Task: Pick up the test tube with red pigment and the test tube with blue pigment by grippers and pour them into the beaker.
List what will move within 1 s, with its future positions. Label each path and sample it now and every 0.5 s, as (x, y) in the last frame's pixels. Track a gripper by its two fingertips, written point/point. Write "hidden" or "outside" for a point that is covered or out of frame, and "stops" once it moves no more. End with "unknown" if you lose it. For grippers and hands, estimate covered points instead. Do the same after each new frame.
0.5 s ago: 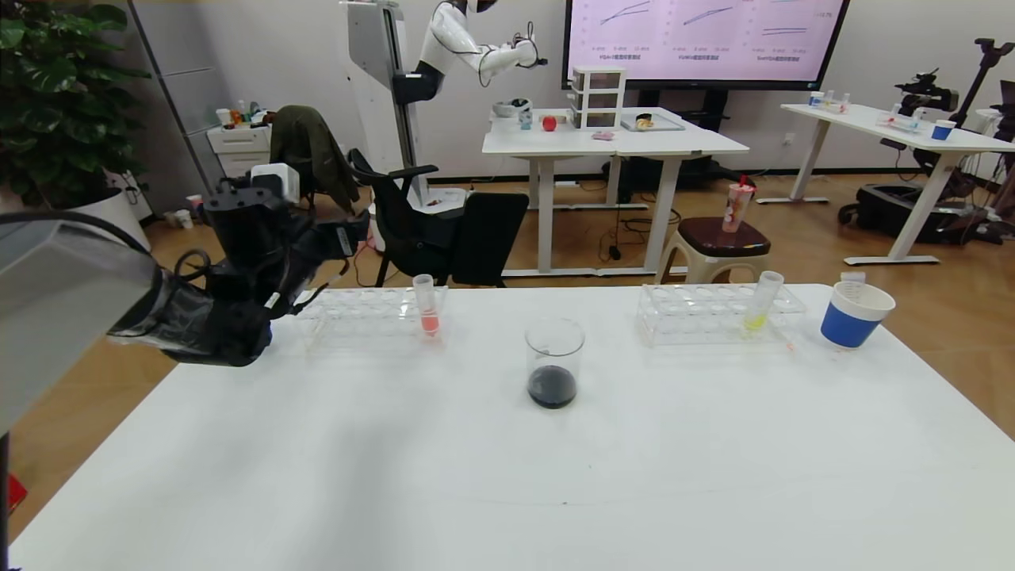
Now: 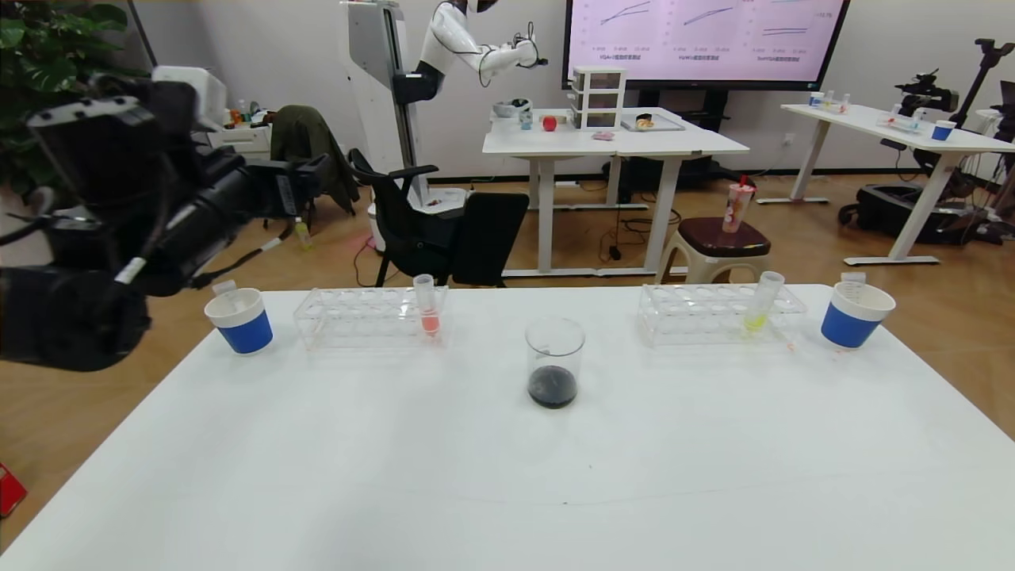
robot's left gripper: (243, 154)/(329, 159) outside/(133, 169) outside

